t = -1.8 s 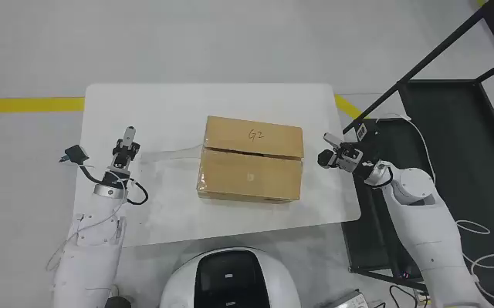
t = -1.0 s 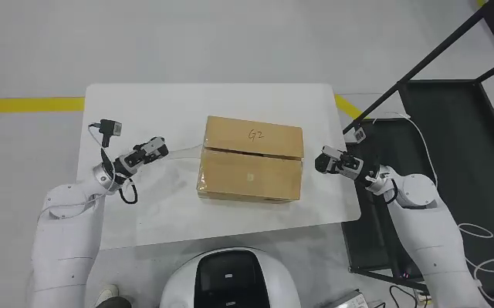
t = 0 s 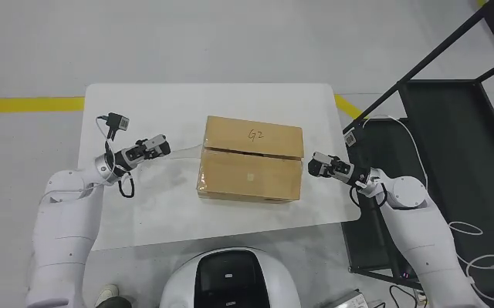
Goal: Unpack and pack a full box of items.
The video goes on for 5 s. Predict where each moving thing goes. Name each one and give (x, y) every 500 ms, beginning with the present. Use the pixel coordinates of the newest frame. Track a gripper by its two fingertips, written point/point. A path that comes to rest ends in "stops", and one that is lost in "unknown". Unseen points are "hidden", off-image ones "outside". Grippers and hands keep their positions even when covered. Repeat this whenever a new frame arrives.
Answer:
cardboard box: (251, 159) (251, 159) (251, 159) (251, 159) (251, 159) (251, 159) (251, 159) (251, 159) (251, 160) (250, 168) (249, 173)
robot's left gripper: (170, 141)/(162, 138) (170, 140)/(156, 124) (178, 130)/(167, 111) stops
robot's right gripper: (316, 154)/(308, 163) (316, 154)/(308, 163) (316, 154)/(308, 163) (302, 165)/(298, 171) (307, 166)/(298, 172) (325, 182)/(305, 187) (311, 158)/(301, 167) (313, 155)/(303, 164) (304, 164)/(291, 174) (309, 196)/(294, 201) (279, 223)/(278, 226)

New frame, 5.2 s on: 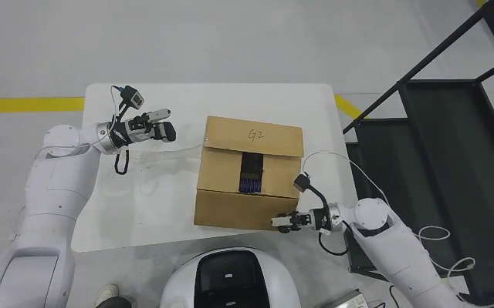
cardboard box: (249, 172) (252, 170) (253, 174) (253, 174) (253, 174) (252, 173) (252, 172) (252, 172) (251, 165) (251, 156) (251, 160)
robot's left gripper: (178, 130)/(167, 111) (178, 130)/(167, 111) (192, 135)/(180, 117) (209, 161)/(205, 143) (214, 164)/(213, 141) (219, 139)/(212, 112) (223, 147)/(217, 120) (216, 156)/(211, 128) (223, 127)/(218, 95) (219, 96)/(209, 59) (210, 99)/(217, 66)
robot's right gripper: (273, 221)/(276, 222) (276, 200)/(281, 204) (301, 183)/(293, 195) (324, 162)/(308, 180) (327, 160)/(312, 180) (329, 155)/(314, 177) (328, 157)/(313, 178) (321, 159)/(309, 180) (325, 154)/(313, 177) stops

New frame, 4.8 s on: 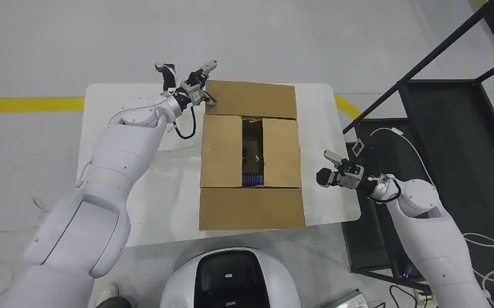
cardboard box: (251, 156) (251, 166) (251, 156) (251, 156) (251, 156) (251, 156) (251, 156) (251, 156) (247, 155) (242, 155) (242, 155)
robot's left gripper: (214, 95)/(214, 60) (205, 106)/(217, 76) (193, 104)/(204, 77) (175, 98)/(176, 79) (173, 121)/(174, 118) (173, 122)/(173, 120) (175, 140)/(169, 137) (173, 140)/(170, 136) (145, 97)/(129, 95) (166, 113)/(147, 104) (174, 130)/(170, 119)
robot's right gripper: (327, 150)/(316, 173) (320, 152)/(311, 175) (312, 155)/(306, 176) (274, 159)/(280, 170) (241, 157)/(257, 171) (241, 157)/(257, 171) (228, 161)/(246, 175) (215, 163)/(229, 177) (173, 181)/(192, 185) (152, 188)/(180, 188) (227, 161)/(228, 176)

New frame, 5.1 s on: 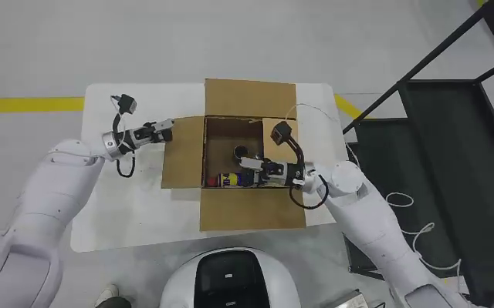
robot's left gripper: (172, 131)/(172, 122) (188, 129)/(196, 124) (194, 98)/(195, 98) (244, 117)/(260, 119) (249, 125)/(267, 116) (255, 127)/(274, 115) (262, 129)/(284, 116) (286, 121)/(302, 106) (294, 126)/(310, 113) (264, 112)/(277, 107) (237, 108)/(243, 108)
robot's right gripper: (243, 160)/(240, 173) (276, 157)/(266, 170) (306, 146)/(287, 161) (325, 145)/(301, 163) (324, 146)/(299, 165) (321, 145)/(297, 167) (300, 165)/(284, 188) (283, 175)/(273, 199) (311, 169)/(288, 180) (319, 159)/(309, 165) (324, 141)/(322, 151)

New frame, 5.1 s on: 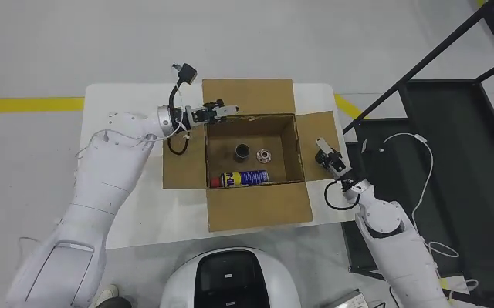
cardboard box: (252, 152) (249, 152) (236, 154) (232, 154) stops
dark metal cylinder: (242, 152) (242, 152) (232, 154) (225, 155) stops
blue and yellow spray can: (240, 179) (240, 179) (229, 180) (221, 181) stops
silver metal flange: (263, 156) (263, 156) (255, 157) (248, 159) (248, 159) (248, 159) (248, 159) (248, 159) (248, 159) hidden hidden
robot's left gripper: (230, 109)/(236, 110) (192, 121)/(199, 124) (178, 133)/(182, 133) (172, 139)/(168, 141) (148, 142)/(130, 145) (120, 139)/(98, 139) (116, 132)/(107, 129) stops
robot's right gripper: (319, 139)/(319, 149) (304, 131)/(311, 144) (283, 137)/(292, 149) (285, 135)/(294, 142) (251, 161)/(270, 155) (234, 162)/(261, 153) (236, 158)/(263, 151) (236, 158)/(263, 151) (236, 158)/(263, 151) (236, 158)/(263, 151) (217, 166)/(249, 149)

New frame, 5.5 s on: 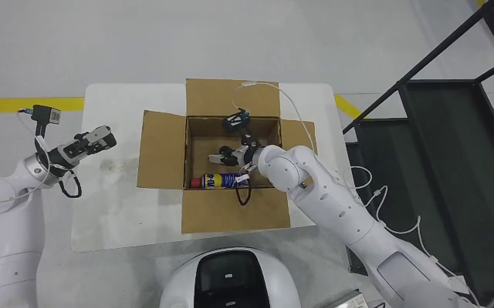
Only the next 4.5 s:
dark metal cylinder: (225, 155) (225, 155) (225, 155) (225, 155) (231, 156) (237, 157) (241, 156) (243, 155) (245, 154) (290, 145)
robot's right gripper: (207, 159)/(242, 142) (207, 160)/(242, 141) (204, 165)/(237, 146) (205, 165)/(233, 148) (212, 158)/(222, 152) (224, 162)/(234, 154) (231, 161)/(242, 153) (231, 161)/(242, 153) (232, 161)/(242, 153) (285, 144)/(297, 137)

